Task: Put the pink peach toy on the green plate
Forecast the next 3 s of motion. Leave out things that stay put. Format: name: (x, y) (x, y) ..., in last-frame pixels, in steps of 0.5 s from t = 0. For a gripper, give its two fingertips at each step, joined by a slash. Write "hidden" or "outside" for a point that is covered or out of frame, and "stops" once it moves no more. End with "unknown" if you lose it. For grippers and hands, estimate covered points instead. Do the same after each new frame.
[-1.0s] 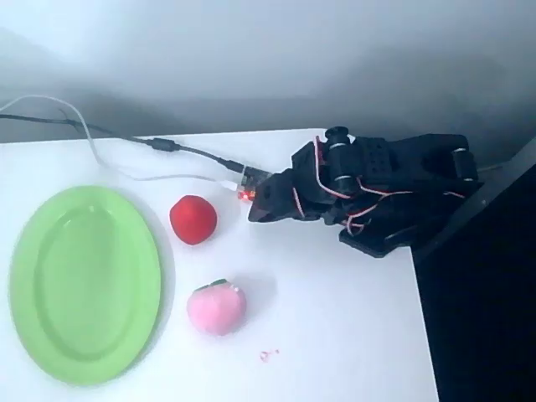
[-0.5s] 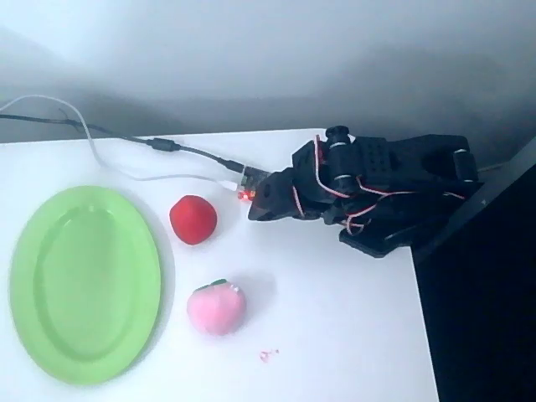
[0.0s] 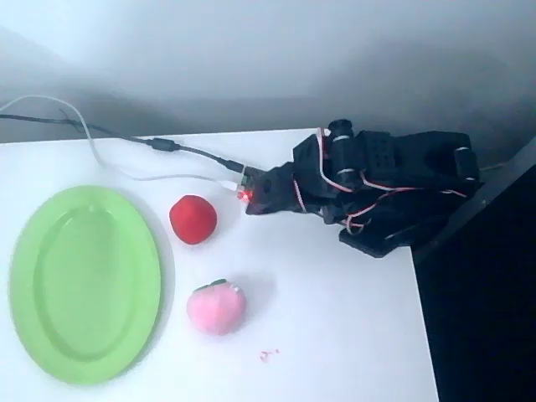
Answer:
pink peach toy: (216, 307) (175, 288) (134, 269) (93, 250) (98, 296) (126, 291) (124, 292)
green plate: (85, 285) (85, 285) (85, 285) (85, 285) (85, 285) (115, 279) (115, 279)
black robot gripper: (246, 213)/(251, 213) (189, 231)/(201, 229) (132, 249)/(151, 246) (75, 267)/(100, 262) (68, 322)/(102, 312) (44, 234)/(85, 243) (221, 172)/(233, 177)

